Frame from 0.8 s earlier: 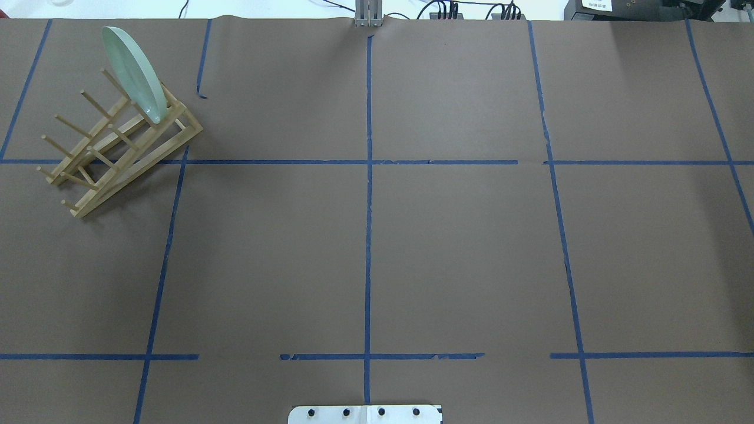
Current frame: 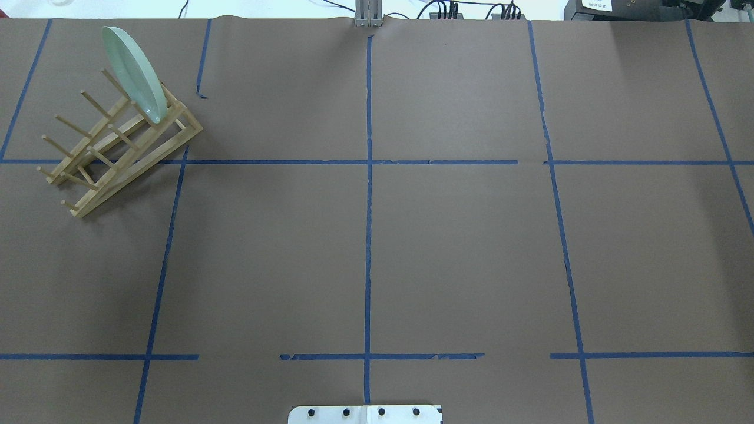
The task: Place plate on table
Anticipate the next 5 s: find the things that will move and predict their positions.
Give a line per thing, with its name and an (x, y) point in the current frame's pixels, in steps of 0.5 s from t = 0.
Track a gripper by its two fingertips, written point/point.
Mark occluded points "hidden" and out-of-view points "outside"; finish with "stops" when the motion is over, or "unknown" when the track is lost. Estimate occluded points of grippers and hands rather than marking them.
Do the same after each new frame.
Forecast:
pale green plate: (134, 74) (134, 74) (134, 74) (134, 74) (134, 74) (134, 74) (134, 74) (126, 71) (112, 67) (112, 55) (192, 67)
wooden dish rack: (120, 146) (120, 146) (120, 146) (120, 146) (120, 146) (120, 146) (120, 146) (112, 140) (104, 137) stops
black robot gripper: outside outside outside outside outside outside (143, 22)/(114, 52) (135, 27)/(112, 42) (120, 27)/(102, 30) (115, 9)/(97, 11) (201, 19)/(186, 25)

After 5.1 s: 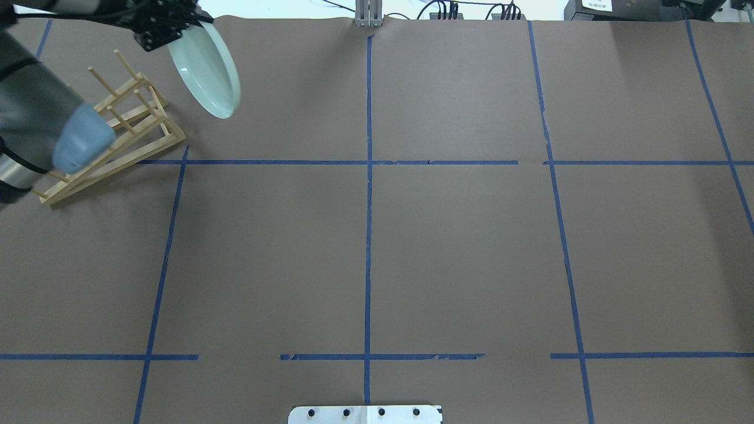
pale green plate: (204, 68) (248, 147) (240, 197) (242, 221) (246, 236) stops
black robot gripper: (213, 20)/(199, 27) (259, 115)/(252, 122) (267, 170)/(261, 177) (281, 184)/(271, 196) (288, 176)/(271, 193) (250, 103)/(209, 120) (187, 45)/(127, 52) outside outside outside outside

